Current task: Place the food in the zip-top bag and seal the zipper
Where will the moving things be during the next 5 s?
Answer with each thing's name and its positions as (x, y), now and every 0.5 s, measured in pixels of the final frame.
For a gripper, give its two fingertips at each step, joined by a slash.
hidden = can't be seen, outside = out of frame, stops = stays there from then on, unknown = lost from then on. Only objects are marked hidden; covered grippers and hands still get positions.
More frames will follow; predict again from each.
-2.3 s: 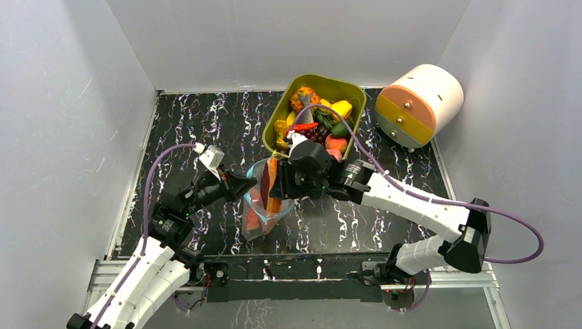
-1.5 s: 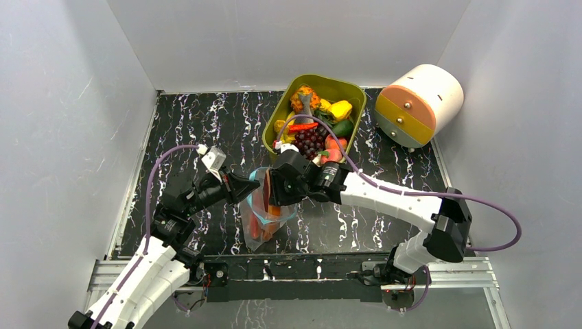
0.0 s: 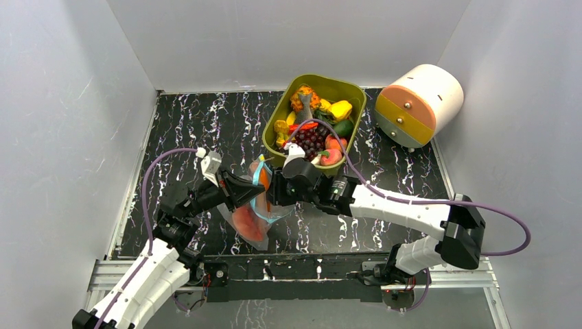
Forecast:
clear zip-top bag with blue zipper: (256, 204) (258, 204) (264, 204) (266, 204) stops
red watermelon slice: (246, 223) (247, 223) (251, 223) (254, 224) (254, 224) (254, 224) (255, 224) (256, 224) (258, 224) stops
robot's right gripper: (265, 198)/(268, 197) (264, 200)/(273, 196) (266, 178)/(280, 170) (276, 165)/(286, 159) (272, 165)/(276, 161) (274, 176)/(274, 176) (273, 176)/(273, 176) (269, 173)/(269, 173) (266, 180)/(266, 180) (266, 180)/(276, 177) (281, 180)/(290, 175)

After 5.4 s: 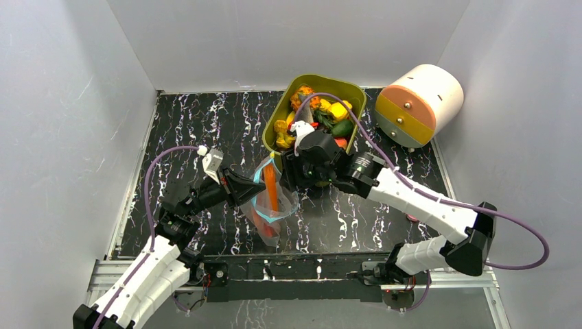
clear zip-top bag with blue zipper: (269, 200) (265, 193) (257, 183) (249, 187) (248, 191) (252, 196) (256, 200) stops
orange papaya slice with dark centre: (270, 191) (265, 184) (257, 173) (251, 177) (252, 182) (256, 186) (260, 189) (261, 191) stops
red watermelon slice: (265, 224) (266, 218) (265, 210) (244, 214) (241, 216) stops
robot's left gripper: (265, 185)/(265, 185) (259, 174)/(259, 175) (243, 165)/(243, 165) (247, 171)/(247, 171) (251, 174)/(251, 174) (256, 186)/(256, 186) (260, 192)/(260, 192) stops
robot's right gripper: (281, 183)/(290, 178) (272, 169)/(272, 169) (265, 164)/(265, 164) (264, 168)/(264, 168) (264, 173)/(264, 173) (269, 174)/(278, 172) (290, 141)/(306, 137) (317, 129)/(334, 124) (323, 133)/(342, 125) (328, 131)/(346, 122) (335, 130)/(347, 123)

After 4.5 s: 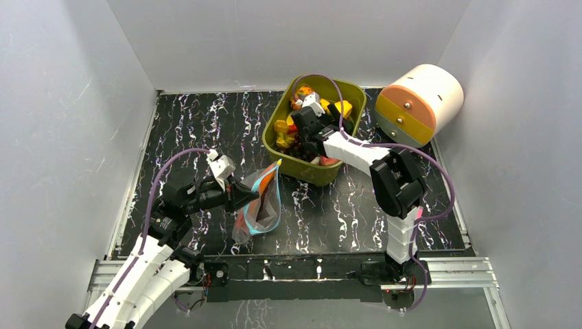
dark green avocado: hidden hidden hidden hidden hidden hidden hidden hidden (297, 162) (271, 185) (268, 187)
robot's left gripper: (259, 195)/(259, 195) (259, 195)/(259, 195) (259, 195)/(259, 195) (258, 195)/(258, 195) (258, 195)/(258, 195) (257, 193)/(257, 193) (255, 189)/(255, 189) (250, 176)/(250, 176) stops
robot's right gripper: (331, 130)/(346, 123) (337, 129)/(346, 124) (336, 129)/(347, 124) (338, 131)/(352, 125) (340, 130)/(350, 126) (338, 124)/(349, 121) (334, 129)/(347, 127) (317, 148)/(328, 145) (284, 181)/(291, 178) (266, 196)/(275, 193) (269, 192)/(280, 190)

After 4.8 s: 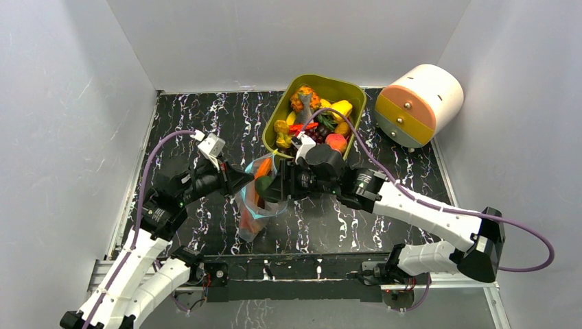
clear zip-top bag with blue zipper: (259, 195) (260, 195) (261, 195) (263, 194) (253, 189) (242, 184) (251, 188) (258, 193) (252, 192) stops
orange papaya slice with dark centre: (261, 185) (261, 184) (262, 184) (263, 184) (254, 179) (243, 173) (245, 176) (247, 183) (247, 182) (247, 181) (251, 184)
red watermelon slice: (248, 219) (248, 218) (248, 217) (249, 217) (239, 213) (228, 207) (252, 215) (272, 221) (252, 217) (231, 212) (226, 214)
dark green avocado: (266, 187) (268, 191) (267, 198) (266, 200) (257, 198) (246, 195) (260, 202) (273, 210) (263, 207) (250, 203) (250, 206)
robot's left gripper: (254, 176)/(254, 176) (254, 174)/(254, 174) (255, 175)/(255, 175) (255, 175)/(255, 175) (254, 174)/(254, 174) (236, 161)/(242, 162) (230, 183)/(240, 184) (233, 197)/(241, 196) (233, 175)/(233, 175) (245, 183)/(245, 183) (250, 191)/(250, 191)
robot's right gripper: (265, 194)/(275, 192) (270, 192)/(281, 191) (267, 190)/(282, 188) (286, 186)/(296, 186) (288, 200)/(288, 200) (260, 186)/(260, 186) (259, 179)/(259, 179) (260, 179)/(260, 179) (251, 181)/(251, 181) (259, 187)/(269, 186) (283, 153)/(297, 149)

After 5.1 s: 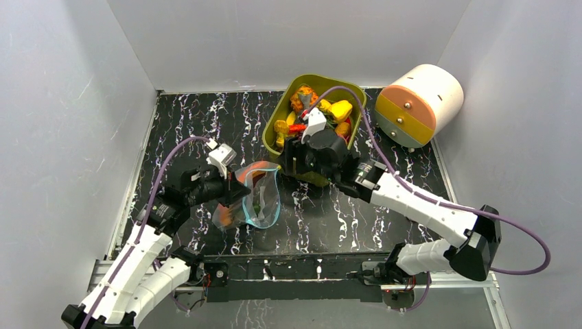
yellow banana bunch: (285, 130) (285, 130) (285, 130) (285, 130) (285, 130) (285, 130) (284, 127) (285, 119) (292, 108) (301, 120) (296, 160)
red chili pepper: (303, 127) (303, 127) (303, 127) (303, 127) (303, 127) (303, 127) (303, 127) (308, 125) (328, 140) stops
robot's right gripper: (278, 159)/(292, 154) (302, 136)/(313, 134) (299, 127)/(309, 125) (282, 123)/(291, 121) (278, 128)/(285, 126) (279, 128)/(281, 128) (279, 125)/(280, 124) (279, 117)/(280, 117) (284, 99)/(286, 98) (293, 111)/(295, 110) (303, 141)/(303, 139)

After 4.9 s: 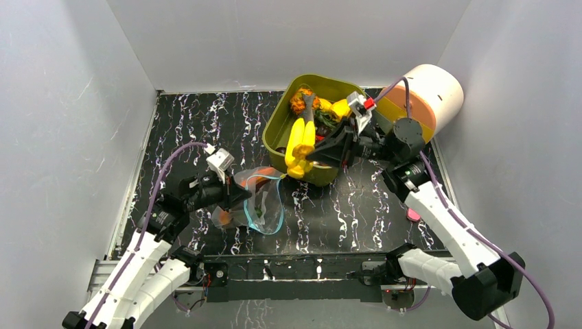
clear zip-top bag with blue zipper: (251, 199) (252, 202) (253, 206) (262, 210) (261, 205) (259, 207) (257, 209) (256, 210) (256, 207) (256, 203) (255, 202)
orange papaya slice with dark centre: (256, 185) (254, 188) (253, 193) (254, 199) (253, 194) (250, 197) (246, 201) (244, 204) (244, 199) (244, 194) (244, 193)
red watermelon slice: (226, 214) (237, 221) (237, 223) (247, 232) (247, 228) (249, 232) (251, 235) (253, 238) (250, 233) (247, 229) (249, 228)
dark green avocado: (252, 213) (253, 221) (252, 226) (262, 234) (260, 231) (262, 232) (264, 233) (265, 233) (263, 230) stops
yellow banana bunch: (300, 148) (279, 206) (267, 209) (267, 200) (268, 191) (267, 193) (265, 195) (264, 197) (263, 195) stops
robot's right gripper: (305, 155)/(306, 153) (294, 212)/(292, 210) (275, 209)/(275, 207) (270, 201)/(270, 200) (270, 204)/(270, 202) (264, 213)/(265, 211) (264, 209)/(271, 199) (280, 190)/(294, 187) (284, 191)/(295, 191) (286, 193)/(286, 193) (257, 189)/(257, 189)

